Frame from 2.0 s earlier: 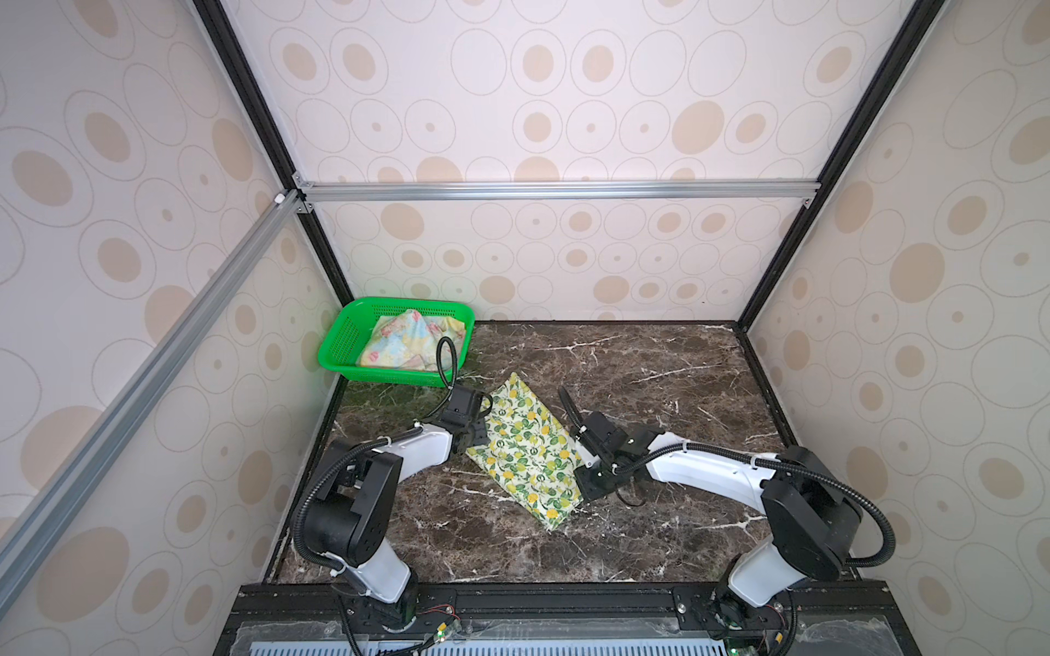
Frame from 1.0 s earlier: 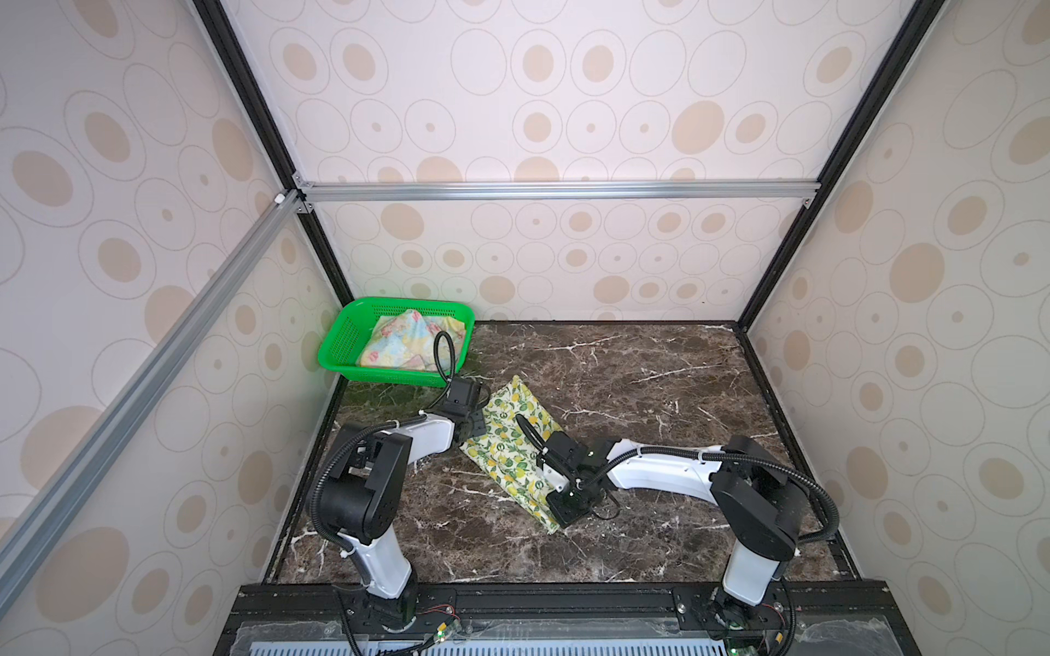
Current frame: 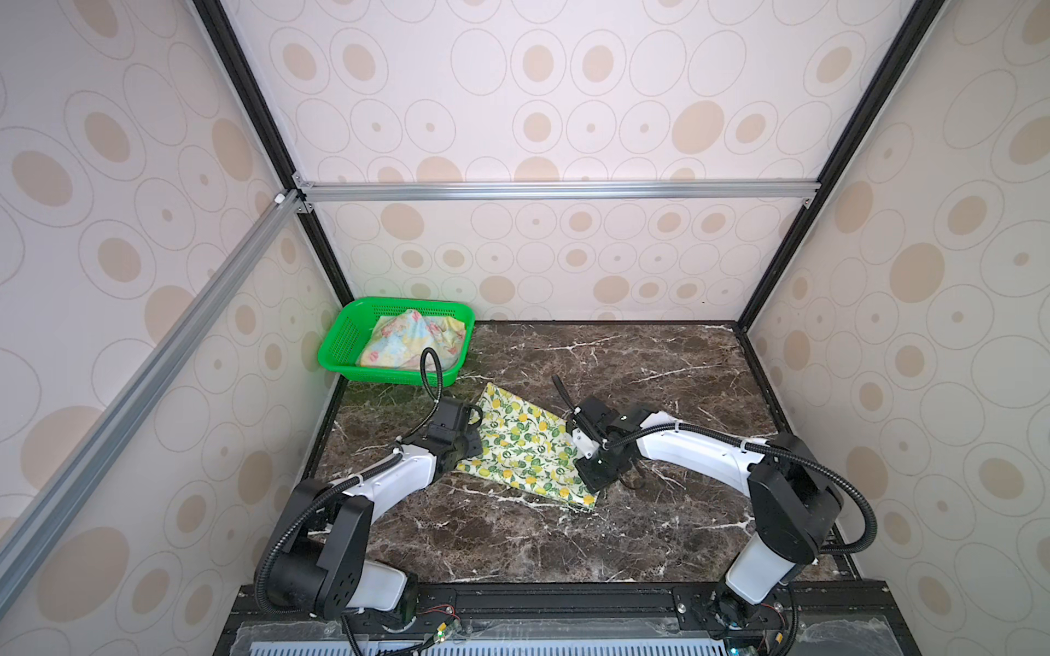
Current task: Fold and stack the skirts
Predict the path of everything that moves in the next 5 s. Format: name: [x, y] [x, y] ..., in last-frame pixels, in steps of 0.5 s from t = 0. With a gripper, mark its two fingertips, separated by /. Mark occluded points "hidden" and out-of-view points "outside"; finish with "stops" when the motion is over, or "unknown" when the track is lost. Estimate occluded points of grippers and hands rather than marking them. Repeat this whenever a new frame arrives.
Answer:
robot's left gripper: [461, 441]/[472, 438] [463, 449]/[474, 446] [454, 465]/[466, 462] [441, 441]/[469, 433] [461, 410]/[481, 405] [468, 399]/[483, 395] [475, 396]/[478, 396] [472, 397]/[480, 395] [477, 397]/[477, 397] [468, 393]/[468, 393] [462, 394]/[462, 394]
robot's right gripper: [586, 482]/[586, 482] [578, 501]/[578, 501] [581, 507]/[581, 507] [581, 483]/[595, 478] [606, 444]/[622, 444] [601, 443]/[615, 443] [602, 441]/[616, 442] [600, 448]/[613, 449] [605, 447]/[607, 448] [604, 442]/[604, 442] [601, 435]/[601, 435]

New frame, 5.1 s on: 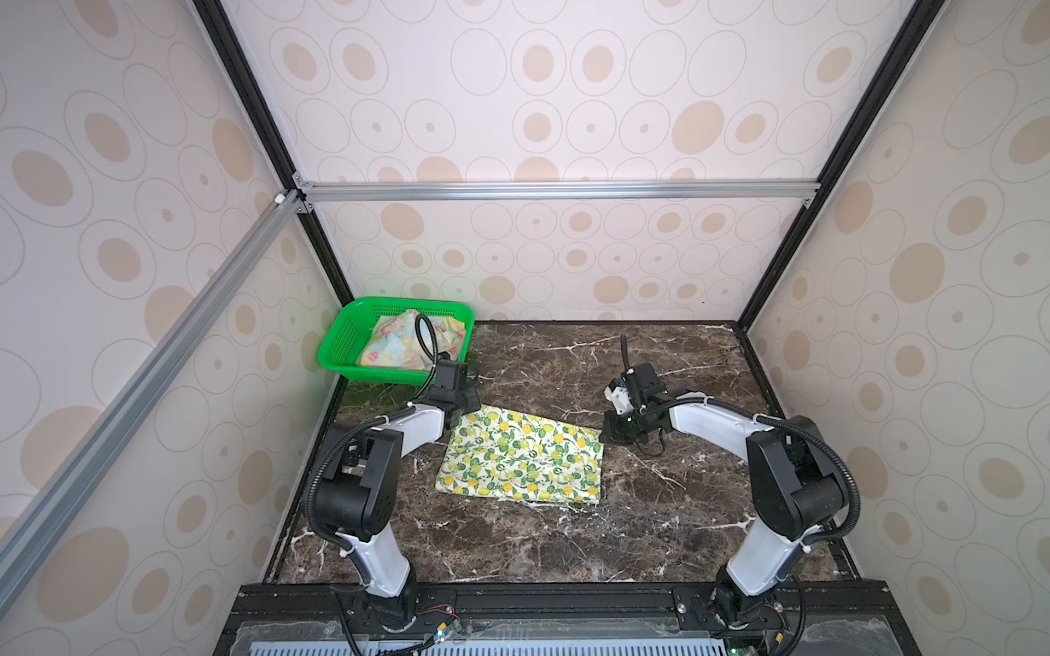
robot's left gripper: [462, 395]/[463, 395] [449, 399]/[467, 394] [450, 422]/[466, 417] [460, 471]/[476, 467] [458, 479]/[474, 474] [458, 483]/[474, 478] [458, 494]/[474, 488] [456, 494]/[471, 488] [472, 452]/[486, 447] [477, 440]/[491, 436] [490, 435]/[503, 433]
robot's right gripper: [600, 436]/[600, 436] [600, 440]/[611, 440] [580, 464]/[580, 464] [584, 489]/[584, 489] [590, 494]/[590, 494] [582, 488]/[582, 488] [587, 505]/[587, 505] [586, 491]/[586, 491] [598, 456]/[598, 456] [595, 444]/[595, 444] [590, 444]/[602, 442]

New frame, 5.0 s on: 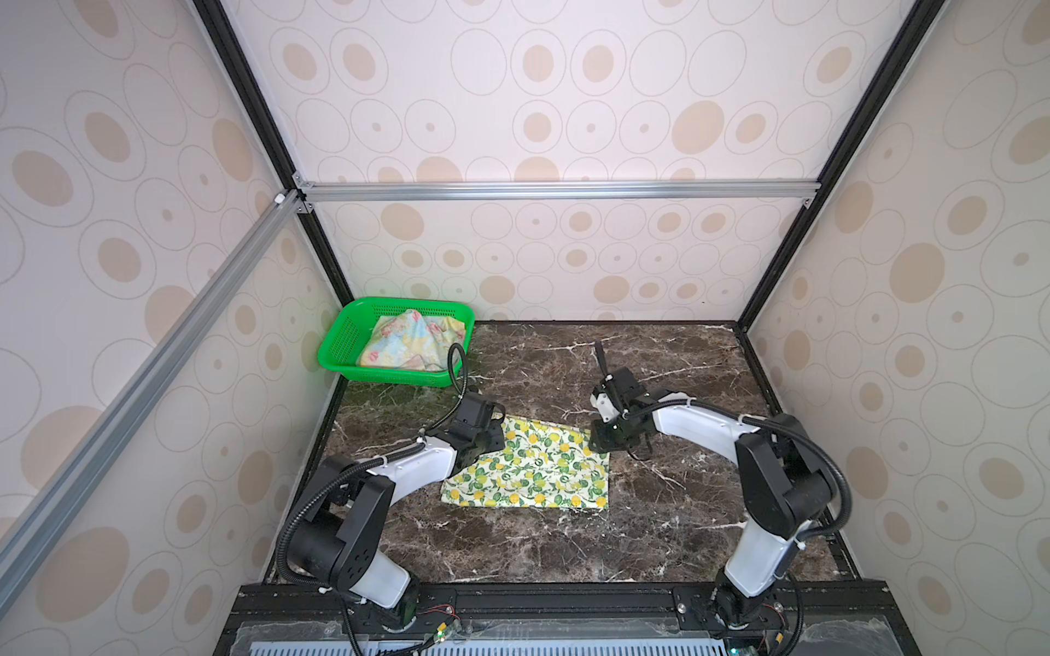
robot's left gripper: [486, 435]/[500, 432] [554, 445]/[566, 446] [532, 418]/[556, 420] [467, 405]/[493, 402] [465, 413]/[489, 409] [532, 424]/[554, 426] [561, 454]/[580, 458] [561, 456]/[578, 460] [562, 457]/[578, 461] [564, 457]/[580, 460] [555, 453]/[571, 457]
robot's right gripper: [589, 444]/[601, 442] [607, 474]/[622, 475] [597, 447]/[612, 449] [596, 438]/[602, 438] [593, 430]/[598, 430] [602, 437]/[618, 438] [601, 461]/[613, 464] [595, 459]/[605, 462] [588, 455]/[598, 458] [584, 452]/[588, 453] [598, 454]/[598, 454]

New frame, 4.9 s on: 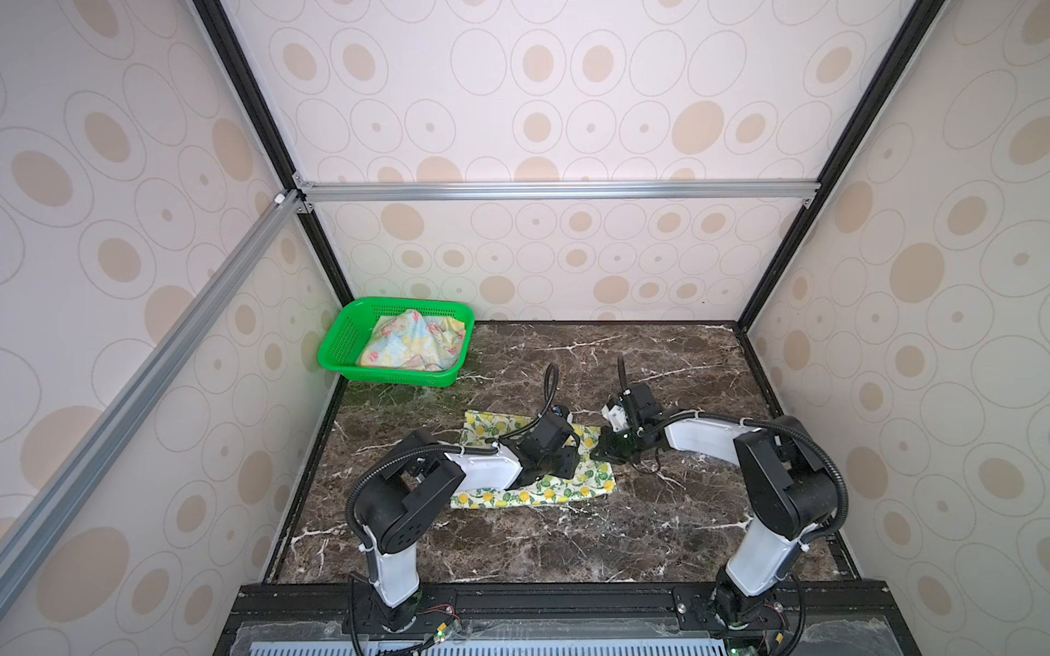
lemon print skirt: [528, 461] [563, 469] [589, 469] [607, 476] [605, 479] [601, 482] [597, 486] [594, 489] [594, 490] [601, 484] [607, 481]
robot's left gripper: [562, 455]/[578, 459] [526, 441]/[542, 443] [525, 461]/[540, 464] [554, 469]/[568, 471] [568, 470]/[581, 471] [571, 469]/[583, 470] [564, 473]/[577, 474] [551, 480]/[565, 481] [549, 483]/[561, 484] [558, 480]/[569, 482] [566, 478]/[576, 479]
robot's right gripper: [591, 454]/[592, 454] [623, 449]/[623, 449] [645, 438]/[645, 438] [641, 435]/[642, 435] [617, 442]/[618, 442] [599, 456]/[600, 456] [595, 459]/[596, 459] [595, 459]/[595, 459] [596, 454]/[596, 454] [597, 443]/[598, 443] [594, 460]/[594, 460]

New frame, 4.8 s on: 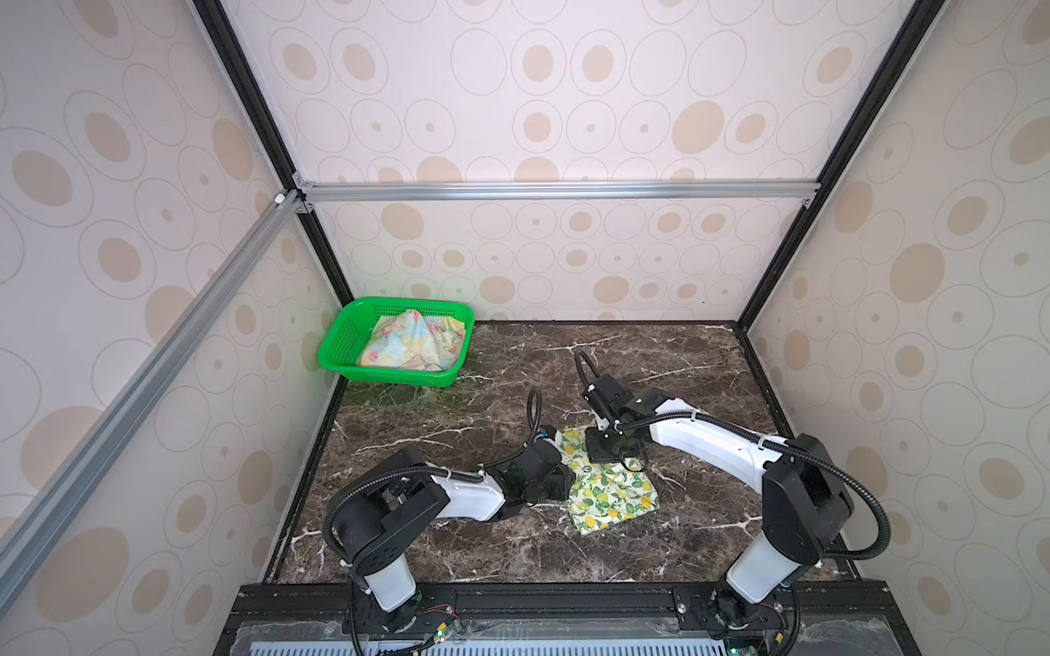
robot's left gripper: [565, 478]/[575, 479] [567, 479]/[578, 480] [569, 479]/[580, 480] [569, 479]/[579, 480] [568, 479]/[578, 480] [562, 481]/[572, 482] [554, 475]/[565, 477] [558, 446]/[569, 447] stops
robot's right gripper: [595, 454]/[596, 454] [592, 463]/[593, 463] [586, 467]/[587, 467] [582, 469]/[588, 469] [579, 468]/[595, 469] [575, 459]/[592, 460] [595, 431]/[614, 433] [605, 437]/[611, 438] [606, 450]/[611, 450] [595, 468]/[599, 469] [587, 498]/[591, 498]

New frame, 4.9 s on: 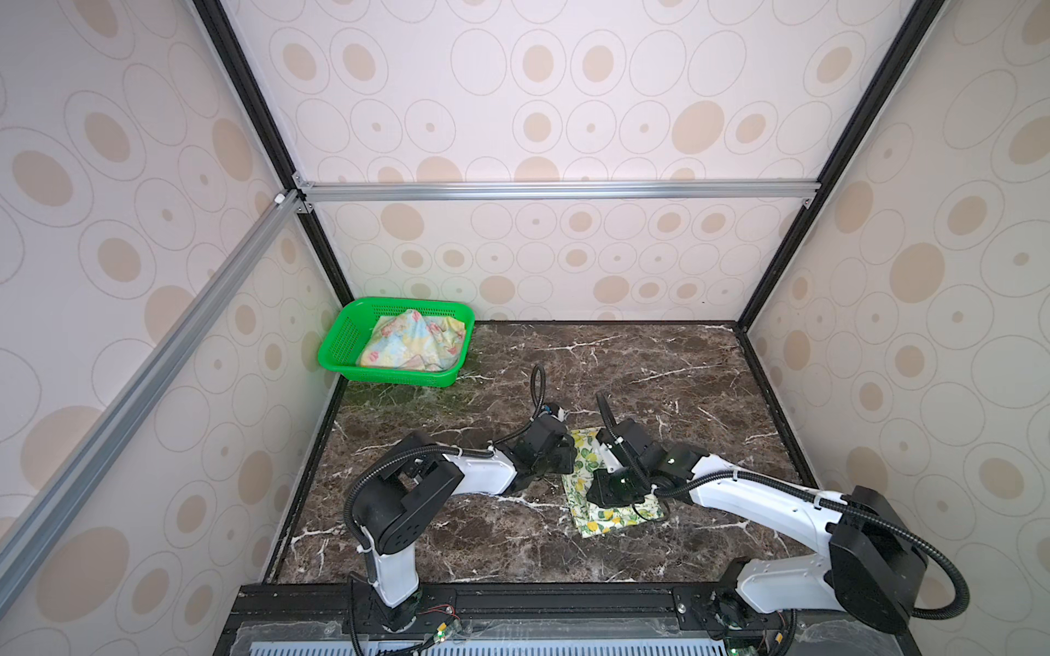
lemon print skirt: [609, 482] [609, 483] [609, 483] [605, 484] [600, 484] [600, 484] [598, 483] [590, 479] [584, 475] stops
robot's left gripper: [565, 451]/[575, 451] [563, 446]/[573, 446] [565, 447]/[575, 447] [569, 436]/[579, 436] [566, 414]/[576, 414] [571, 453]/[581, 453] [579, 448]/[588, 448] [582, 424]/[591, 424] [577, 424]/[587, 425] [578, 472]/[588, 473] [564, 476]/[573, 477]
robot's right gripper: [585, 495]/[590, 495] [589, 486]/[594, 486] [588, 503]/[589, 503] [584, 513]/[584, 513] [587, 478]/[587, 478] [622, 450]/[622, 450] [618, 449]/[618, 449] [629, 471]/[629, 471] [617, 436]/[617, 436] [613, 442]/[613, 442] [618, 449]/[618, 449]

